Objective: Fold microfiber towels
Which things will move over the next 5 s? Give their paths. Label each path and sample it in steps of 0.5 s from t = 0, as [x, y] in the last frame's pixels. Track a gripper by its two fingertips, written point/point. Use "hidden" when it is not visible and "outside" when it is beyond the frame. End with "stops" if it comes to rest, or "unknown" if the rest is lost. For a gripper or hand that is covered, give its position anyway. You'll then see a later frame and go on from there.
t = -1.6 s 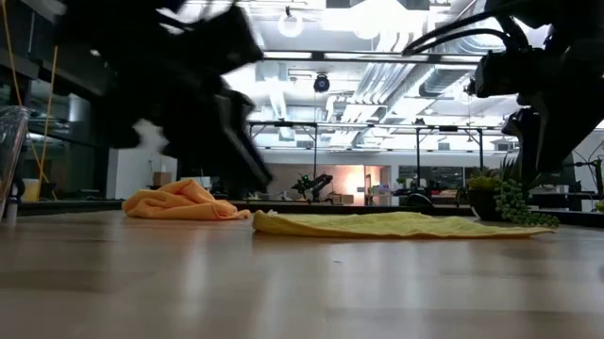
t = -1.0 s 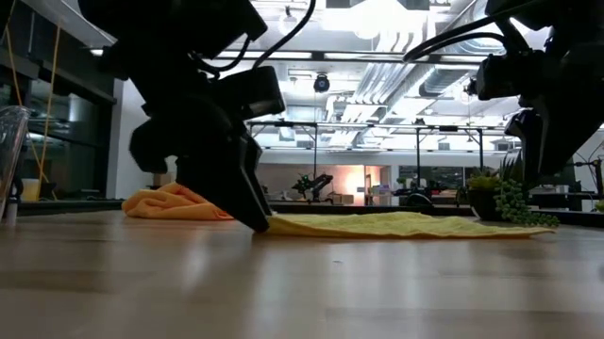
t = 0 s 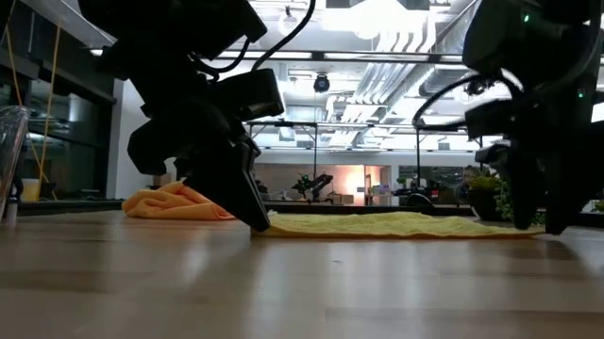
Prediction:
yellow microfiber towel: [396, 225] [395, 215] [394, 206] [394, 196] [391, 197] [393, 201] [389, 205] [384, 203] [383, 202] [376, 208] [378, 216]
robot's left gripper: [266, 228]/[266, 228] [266, 227]/[266, 227] [257, 210]/[257, 210] [274, 154]/[274, 154] [282, 161]/[282, 161] [295, 174]/[295, 174] [299, 174]/[299, 174] [295, 174]/[295, 174] [296, 171]/[297, 170] [296, 171]/[296, 171] [291, 170]/[294, 170]
robot's right gripper: [551, 234]/[523, 229] [551, 241]/[534, 236] [554, 229]/[553, 229] [538, 172]/[538, 172] [491, 167]/[491, 167] [486, 174]/[486, 174] [486, 197]/[486, 197] [479, 197]/[479, 197] [478, 197]/[479, 197] [469, 193]/[485, 195] [466, 193]/[483, 195]

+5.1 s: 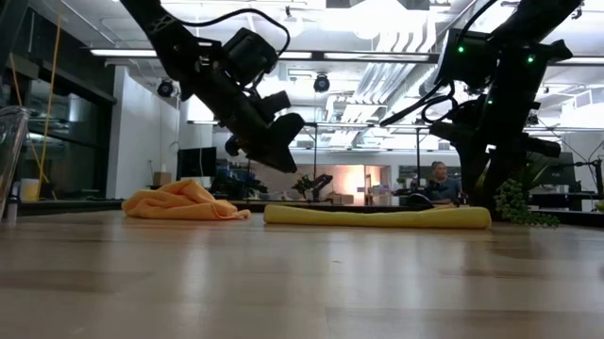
yellow microfiber towel: [378, 218] [378, 218] [378, 218] [387, 217] [425, 215] [462, 207] [446, 197] [426, 195] [415, 201] [403, 206] [401, 211]
robot's left gripper: [289, 170]/[294, 170] [271, 138]/[281, 130] [253, 31]/[254, 6] [237, 27]/[240, 1] [235, 32]/[241, 9] [234, 34]/[241, 11] [237, 40]/[244, 18] [243, 54]/[251, 34] [251, 71]/[259, 51] stops
robot's right gripper: [466, 193]/[483, 195] [455, 192]/[477, 198] [449, 215]/[482, 223] [456, 226]/[478, 230] [507, 224]/[508, 224] [520, 181]/[520, 181] [455, 157]/[455, 157] [401, 161]/[401, 161] [374, 182]/[374, 182] [371, 194]/[371, 194] [349, 168]/[365, 183]

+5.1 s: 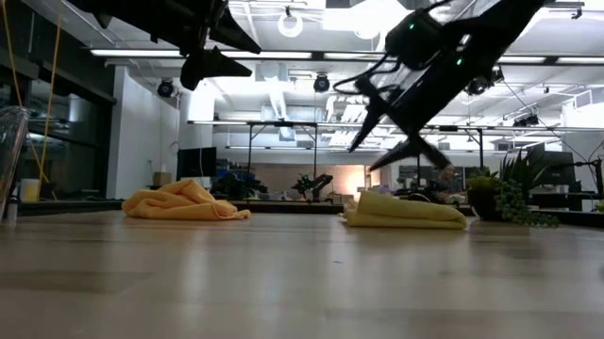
yellow microfiber towel: [402, 213] [402, 213] [402, 213] [409, 212] [442, 204] [512, 204] [583, 203] [598, 177] [597, 182] stops
robot's right gripper: [350, 154]/[367, 171] [431, 176]/[455, 183] [430, 216]/[457, 222] [435, 225]/[450, 227] [464, 184]/[464, 184] outside outside outside outside outside outside

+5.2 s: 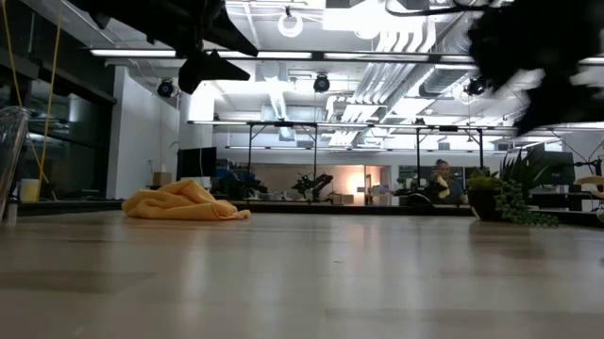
robot's left gripper: [250, 77]/[257, 55] [263, 28]/[263, 1] outside outside outside [203, 149]/[215, 142] [221, 169]/[221, 169] [198, 198]/[198, 198] [260, 210]/[260, 210] [227, 150]/[227, 150] [195, 200]/[195, 200]
robot's right gripper: [494, 103]/[517, 139] [331, 62]/[339, 92] outside outside outside outside/[314, 8] outside/[315, 13] outside/[316, 17] stops

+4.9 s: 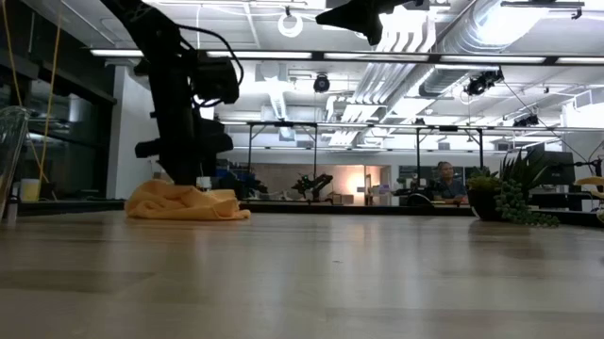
orange microfiber towel: [185, 202] [191, 200] [191, 200] [190, 200] [214, 205] [238, 210] stops
robot's left gripper: [190, 196]/[190, 196] [211, 200]/[211, 200] [225, 140]/[225, 140] [205, 194]/[205, 194] [217, 225]/[217, 225] [262, 175]/[262, 175] [256, 41]/[256, 41] [250, 27]/[250, 27] stops
robot's right gripper: outside/[317, 20] outside/[317, 21] outside/[318, 23] [315, 0]/[318, 24] [316, 2]/[319, 25] [316, 13]/[322, 32] [343, 101]/[356, 118] [334, 202]/[354, 216] [326, 205]/[346, 217] [324, 220]/[340, 229] [328, 220]/[339, 226]

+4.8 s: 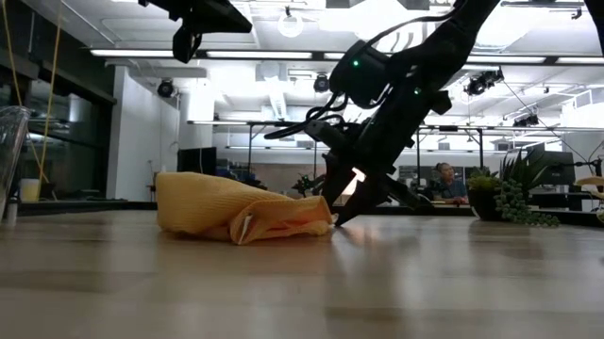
orange microfiber towel: [238, 210] [242, 207] [261, 195] [274, 181] [275, 173] [275, 170] stops
robot's left gripper: [251, 29]/[251, 29] [249, 34]/[249, 34] [249, 31]/[249, 31] [254, 57]/[256, 54] [303, 84]/[306, 65] [303, 68]/[296, 44] [303, 65]/[296, 40] [308, 54]/[303, 34] [307, 56]/[305, 45] [316, 76]/[314, 64] [300, 65]/[297, 53]
robot's right gripper: [324, 220]/[339, 229] [335, 209]/[336, 209] [328, 119]/[328, 119] [312, 77]/[312, 77] [308, 56]/[308, 56] [308, 52]/[308, 52] [306, 44]/[306, 44] stops

